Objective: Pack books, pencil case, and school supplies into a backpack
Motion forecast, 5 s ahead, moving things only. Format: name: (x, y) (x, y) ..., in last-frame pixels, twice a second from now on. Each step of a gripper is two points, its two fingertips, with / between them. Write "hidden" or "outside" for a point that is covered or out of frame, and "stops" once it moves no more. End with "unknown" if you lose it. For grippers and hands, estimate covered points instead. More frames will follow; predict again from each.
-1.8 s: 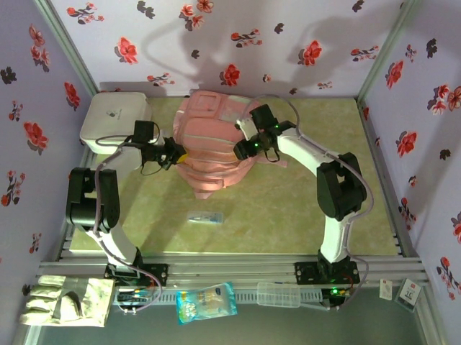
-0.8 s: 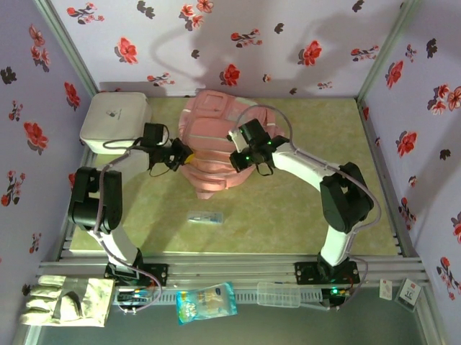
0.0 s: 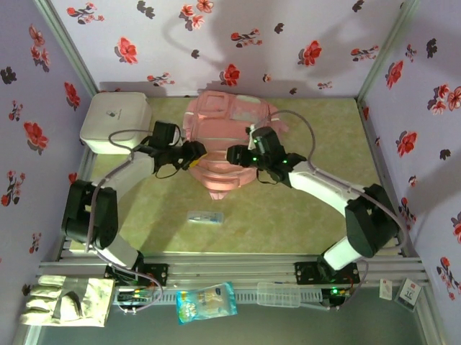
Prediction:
pink backpack: (228, 138) (228, 138) (228, 138) (228, 138) (229, 139) (230, 139) (236, 141) (242, 140) stops
robot's left gripper: (199, 158)/(207, 152) (216, 154)/(228, 153) (224, 158)/(230, 159) (227, 157)/(227, 157) (226, 156)/(227, 156) (224, 156)/(224, 156) (207, 153)/(207, 153) (208, 144)/(209, 144) (190, 132)/(203, 134) (142, 142)/(165, 134) (129, 145)/(153, 135)
robot's right gripper: (228, 151)/(240, 152) (248, 139)/(259, 145) (247, 142)/(257, 148) (244, 140)/(253, 146) (247, 142)/(254, 148) (248, 145)/(249, 146) (266, 140)/(267, 140) (272, 137)/(273, 137) (268, 131)/(283, 137) (212, 178)/(232, 167) (197, 215)/(208, 197)

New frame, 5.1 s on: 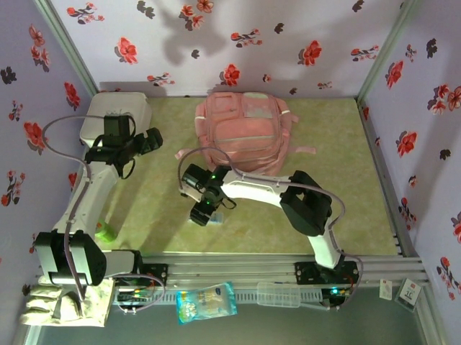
small blue stationery packet: (205, 217) (206, 217) (206, 216) (206, 213) hidden hidden hidden (287, 155) (282, 153) (278, 151) (265, 145)
robot's left gripper: (129, 145)/(153, 135) (128, 145)/(153, 135) (128, 146)/(153, 135) (135, 145)/(158, 135) (174, 138)/(198, 135) (210, 130)/(230, 141) (236, 138)/(245, 154) (239, 141)/(242, 148) (240, 138)/(241, 139) (241, 136)/(242, 136) (245, 122)/(245, 123)
robot's right gripper: (197, 219)/(207, 201) (201, 225)/(209, 209) (204, 221)/(209, 209) (205, 205)/(212, 194) (234, 170)/(244, 164) (259, 152)/(270, 151) (280, 151)/(290, 154) (283, 150)/(293, 154) (282, 150)/(291, 154) (275, 147)/(284, 150) (263, 141)/(272, 142)

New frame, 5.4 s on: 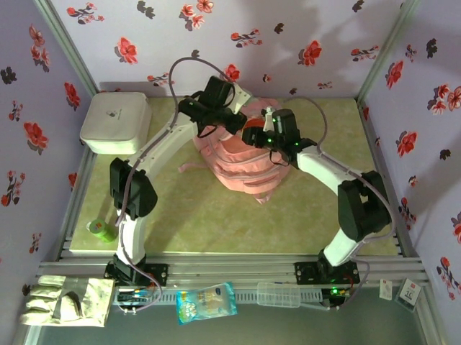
pink backpack: (243, 143) (243, 144) (243, 144) (243, 144) (243, 144) (243, 144) (243, 144) (244, 144) (245, 144) (255, 143) (265, 142)
robot's left gripper: (243, 119)/(244, 119) (241, 118)/(242, 119) (242, 119)/(242, 119) (242, 119)/(242, 120) (242, 120)/(242, 120) (242, 121)/(243, 121) (236, 125)/(248, 132) (198, 127)/(211, 122) (218, 140)/(223, 136) (234, 141)/(235, 140) (250, 144)/(251, 143)
robot's right gripper: (243, 132)/(253, 133) (253, 126)/(266, 128) (245, 147)/(251, 149) (253, 137)/(259, 139) (251, 140)/(257, 142) (255, 129)/(261, 131) (276, 142)/(288, 147) (268, 143)/(283, 148) (262, 143)/(272, 147) (273, 141)/(286, 145) (267, 149)/(281, 153)

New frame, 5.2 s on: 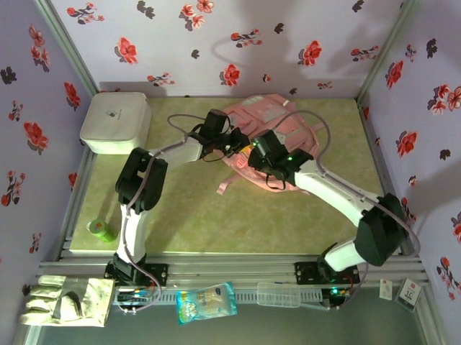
pink backpack: (269, 142) (269, 142) (269, 142) (270, 142) (269, 142) (268, 142) (265, 142) (262, 142) (257, 142) (248, 141) (248, 141)
robot's left gripper: (252, 144)/(253, 143) (253, 142)/(254, 142) (254, 141)/(255, 140) (255, 142)/(256, 141) (254, 143)/(255, 142) (250, 141)/(251, 140) (250, 141)/(250, 140) (247, 141)/(248, 141) (211, 137)/(218, 130) (212, 143)/(218, 136) (221, 142)/(222, 141)
robot's right gripper: (254, 156)/(264, 159) (252, 159)/(258, 162) (254, 154)/(261, 158) (259, 156)/(261, 157) (272, 164)/(276, 166) (268, 166)/(279, 167) (267, 165)/(274, 164) (284, 161)/(285, 161) (255, 158)/(255, 158) (230, 155)/(231, 155) (231, 155)/(232, 155)

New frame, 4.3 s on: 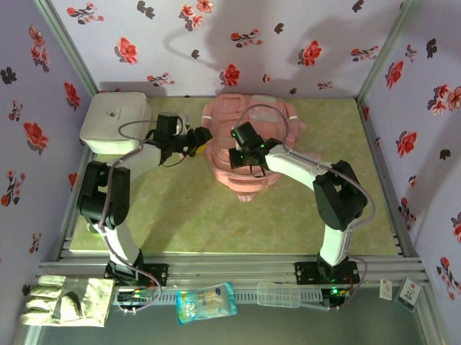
robot's left gripper: (207, 144)/(214, 135) (219, 145)/(222, 140) (220, 143)/(221, 142) (215, 144)/(216, 144) (211, 146)/(212, 146) (211, 148)/(212, 148) (215, 148)/(215, 148) (194, 135)/(212, 135) (136, 152)/(163, 147) (114, 163)/(140, 156) (126, 162)/(151, 159)
robot's right gripper: (234, 156)/(234, 155) (230, 155)/(230, 155) (248, 157)/(249, 157) (265, 159)/(266, 159) (271, 154)/(272, 154) (271, 149)/(272, 149) (278, 151)/(280, 151) (293, 136)/(321, 136) (324, 155)/(350, 164) (320, 156)/(345, 163) (314, 159)/(338, 164)

